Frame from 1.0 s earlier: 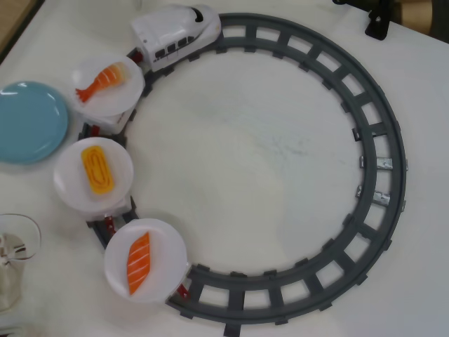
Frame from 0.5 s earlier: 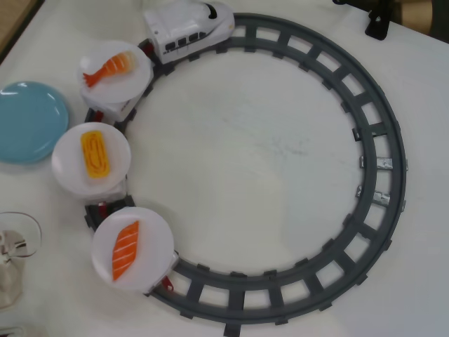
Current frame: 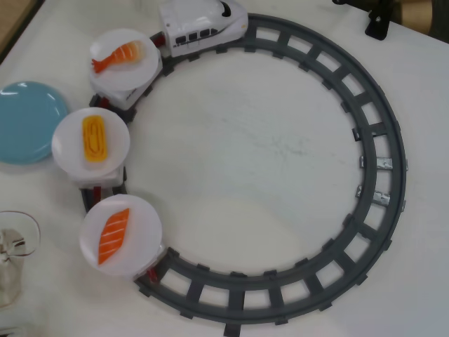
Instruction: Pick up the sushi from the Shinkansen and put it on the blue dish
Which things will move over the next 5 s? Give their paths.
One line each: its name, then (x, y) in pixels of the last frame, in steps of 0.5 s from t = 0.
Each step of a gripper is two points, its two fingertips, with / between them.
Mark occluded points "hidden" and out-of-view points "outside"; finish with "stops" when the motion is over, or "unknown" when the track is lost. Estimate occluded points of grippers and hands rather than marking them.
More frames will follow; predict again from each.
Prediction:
salmon sushi: (114, 236) (105, 222) (97, 205) (90, 188) (87, 172) (85, 158) (86, 147) (78, 135) (32, 124) (4, 125) hidden
white toy Shinkansen engine: (203, 25) (217, 22) (233, 21) (247, 21) (261, 22) (274, 24) (285, 27) (298, 31) (311, 37) (323, 42) (334, 51)
shrimp sushi: (119, 55) (128, 46) (141, 35) (153, 26) (166, 20) (180, 14) (192, 10) (206, 6) (223, 4) (239, 2) (255, 3)
yellow egg sushi: (94, 139) (95, 124) (99, 109) (103, 95) (109, 82) (116, 70) (124, 59) (135, 48) (145, 38) (156, 30) (169, 22)
white train car with plate: (125, 66) (134, 55) (146, 46) (158, 38) (170, 32) (183, 26) (195, 22) (208, 18) (223, 15) (238, 14) (252, 14)
white train car with plate: (91, 147) (93, 133) (96, 117) (101, 103) (107, 91) (114, 80) (123, 68) (133, 58) (145, 48) (157, 38) (170, 31)
white train car with plate: (122, 237) (112, 223) (104, 208) (98, 192) (95, 178) (92, 164) (91, 149) (92, 134) (95, 119) (100, 104) (108, 91)
white robot gripper: outside outside outside (34, 177)/(20, 199) (50, 166)/(37, 191) (77, 148)/(67, 178) (84, 138)/(83, 160) (75, 126)/(79, 145) (30, 116)/(34, 135) (2, 116)/(5, 134) (0, 116)/(2, 134)

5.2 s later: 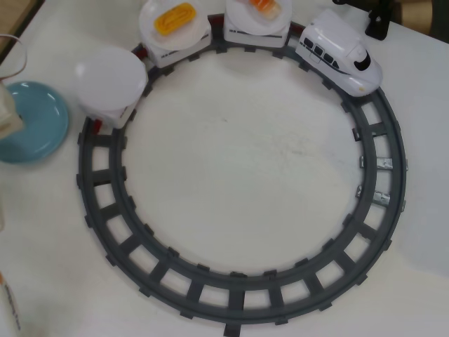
white toy Shinkansen engine: (339, 54) (349, 63) (358, 74) (367, 86) (375, 98) (380, 111) (386, 126) (390, 141) (393, 156) (394, 171) (393, 185)
shrimp sushi: (261, 4) (277, 6) (290, 9) (303, 14) (317, 19) (330, 26) (343, 35) (355, 45) (365, 55) (375, 67) (383, 80)
yellow egg sushi: (175, 19) (188, 13) (202, 10) (216, 6) (232, 4) (246, 4) (260, 4) (275, 7) (290, 11) (303, 16) (316, 22)
white train car with plate: (258, 15) (273, 18) (286, 21) (300, 26) (314, 32) (326, 39) (338, 47) (350, 57) (361, 68) (370, 79) (377, 92)
white train car with plate: (175, 29) (189, 24) (202, 20) (216, 16) (230, 14) (244, 14) (259, 15) (274, 18) (287, 22) (300, 27) (314, 34)
white train car with plate: (111, 85) (120, 73) (129, 62) (139, 52) (151, 43) (163, 35) (175, 28) (189, 23) (203, 19) (217, 15) (232, 13)
white robot gripper: (0, 115)/(2, 133) (15, 117)/(19, 135) (15, 115)/(11, 145) (11, 116)/(7, 146) (0, 114)/(2, 141) outside outside outside outside outside outside

